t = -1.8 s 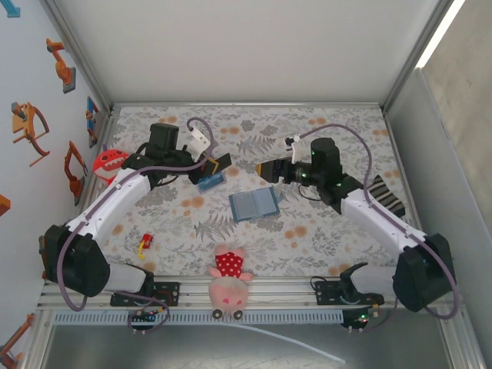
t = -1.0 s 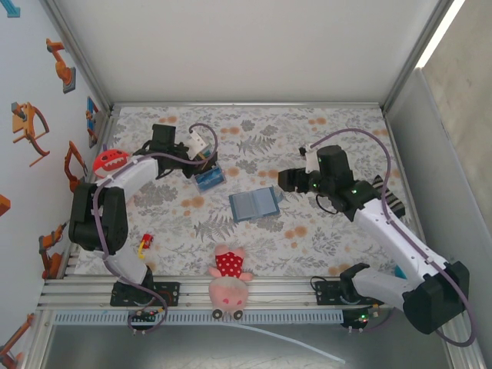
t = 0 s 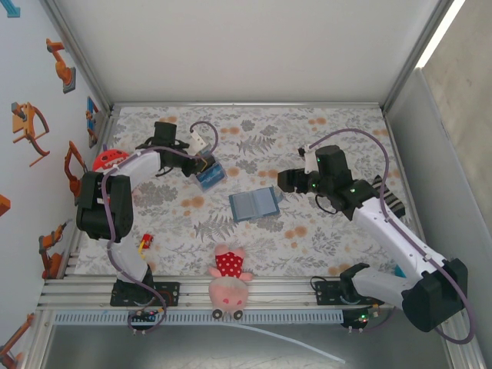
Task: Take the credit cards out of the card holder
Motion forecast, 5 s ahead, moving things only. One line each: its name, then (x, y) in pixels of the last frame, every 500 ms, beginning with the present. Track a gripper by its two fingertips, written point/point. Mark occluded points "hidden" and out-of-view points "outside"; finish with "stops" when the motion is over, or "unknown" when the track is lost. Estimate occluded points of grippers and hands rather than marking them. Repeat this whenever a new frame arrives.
robot's left gripper: (203, 161)/(205, 165) (203, 153)/(208, 160) (192, 149)/(213, 165) (155, 162)/(184, 163) (143, 170)/(172, 164) (144, 173)/(172, 166) (143, 173)/(171, 166) (142, 175)/(170, 167) (142, 174)/(170, 167) (148, 172)/(176, 168) (166, 177)/(194, 176)
robot's right gripper: (279, 176)/(297, 174) (278, 181)/(294, 179) (263, 191)/(279, 186) (246, 202)/(259, 196) (240, 209)/(252, 202) (237, 212)/(252, 203) (237, 215)/(252, 205) (239, 212)/(249, 206) (242, 206)/(250, 202) (257, 201)/(266, 197) (274, 199)/(283, 197)

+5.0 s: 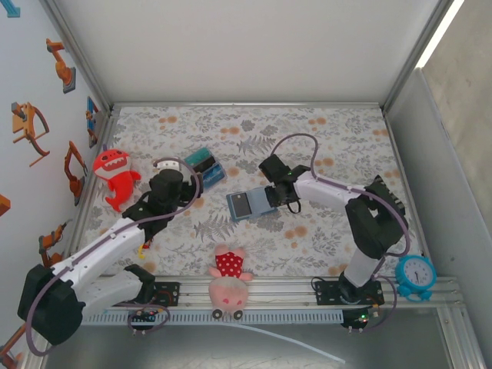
robot's left gripper: (167, 177)/(195, 176) (190, 190)/(217, 193) (200, 198)/(226, 202) (206, 198)/(231, 203) (205, 199)/(230, 205) (206, 198)/(231, 205) (205, 199)/(230, 205) (204, 199)/(228, 206) (204, 198)/(229, 205) (204, 198)/(229, 205) (207, 194)/(231, 203)
robot's right gripper: (274, 199)/(283, 196) (272, 188)/(279, 188) (255, 198)/(259, 198) (249, 200)/(253, 201) (247, 200)/(251, 201) (246, 203)/(250, 203) (245, 201)/(247, 202) (243, 200)/(245, 201) (245, 199)/(245, 199) (251, 198)/(251, 198) (254, 197)/(254, 197)

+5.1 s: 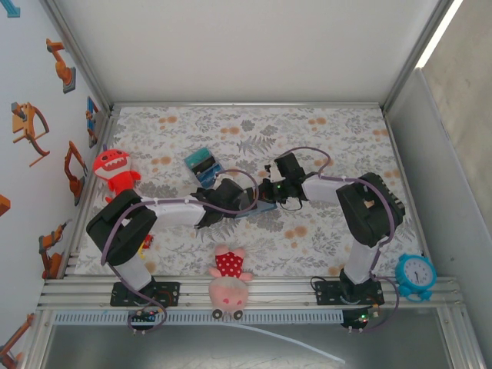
black credit card: (246, 200) (247, 200) (249, 199) (252, 196) (255, 193) (259, 193) (263, 192) (261, 186) (257, 182) (254, 186) (252, 191)
robot's left gripper: (207, 194)/(231, 202) (209, 189)/(233, 199) (214, 189)/(238, 199) (215, 189)/(238, 199) (215, 189)/(239, 199) (215, 189)/(239, 199) (215, 188)/(238, 197) (216, 174)/(242, 181) (220, 174)/(243, 179) (222, 154)/(238, 170) (238, 178)/(243, 193)
robot's right gripper: (254, 197)/(254, 197) (254, 197)/(254, 197) (255, 196)/(255, 196) (252, 195)/(255, 196) (249, 193)/(252, 194) (252, 195)/(252, 195) (264, 191)/(264, 191) (269, 185)/(269, 185) (258, 176)/(258, 176) (253, 183)/(253, 183) (254, 189)/(254, 189)

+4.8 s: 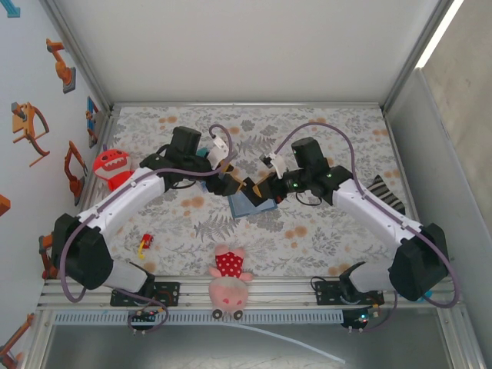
black credit card: (254, 191) (250, 191) (247, 190) (245, 180) (247, 176) (248, 179) (250, 189) (246, 198) (246, 201) (226, 179) (209, 164)
robot's left gripper: (233, 170)/(241, 186) (245, 190)/(246, 193) (244, 194)/(244, 194) (237, 186)/(237, 186) (242, 181)/(242, 181) (240, 175)/(245, 185) (232, 170)/(240, 192) (239, 183)/(242, 193) (244, 198)/(244, 198) (223, 177)/(223, 178) (204, 162)/(205, 163)
robot's right gripper: (254, 189)/(254, 189) (254, 190)/(254, 190) (254, 193)/(261, 184) (260, 183)/(268, 176) (253, 174)/(255, 169) (254, 174)/(254, 174) (255, 185)/(255, 185) (249, 193)/(249, 193) (250, 196)/(250, 196) (256, 190)/(264, 180) (260, 184)/(272, 175)

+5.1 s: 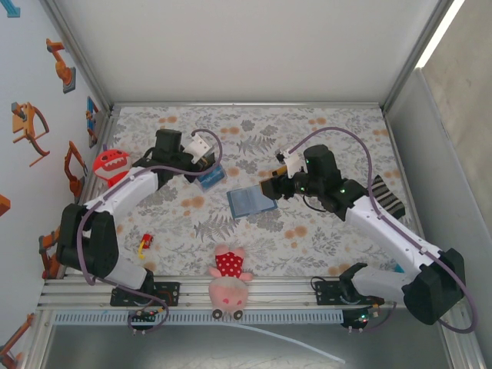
robot's left gripper: (204, 162)/(204, 162) (204, 162)/(204, 162) (205, 160)/(205, 160) (205, 162)/(206, 163) (203, 160)/(206, 164) (192, 151)/(208, 164) (161, 161)/(189, 168) (144, 173)/(173, 170) (143, 175)/(171, 170) (143, 176)/(171, 172) (144, 179)/(172, 174)
robot's right gripper: (260, 183)/(272, 175) (260, 183)/(272, 175) (259, 183)/(272, 175) (259, 183)/(272, 176) (260, 183)/(272, 176) (258, 189)/(270, 183) (244, 199)/(256, 192) (235, 207)/(246, 199) (235, 210)/(247, 202) stops

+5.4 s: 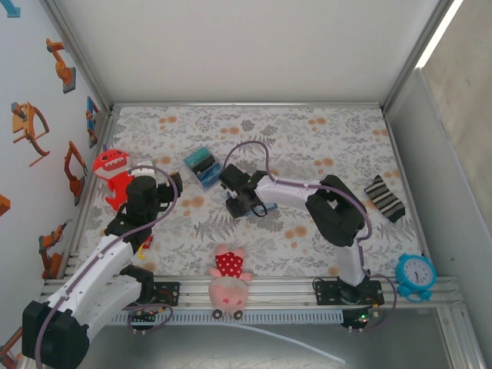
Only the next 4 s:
robot's left gripper: (144, 179)/(172, 175) (144, 175)/(172, 171) (146, 174)/(175, 171) (153, 173)/(182, 173) (164, 177)/(193, 180) (186, 189)/(213, 194) (194, 193)/(220, 197) (204, 194)/(229, 200) (203, 196)/(228, 202)
robot's right gripper: (235, 210)/(243, 205) (239, 205)/(245, 202) (251, 199)/(260, 195) (266, 199)/(276, 196) (263, 193)/(268, 192) (248, 197)/(252, 197) (246, 198)/(251, 197) stops

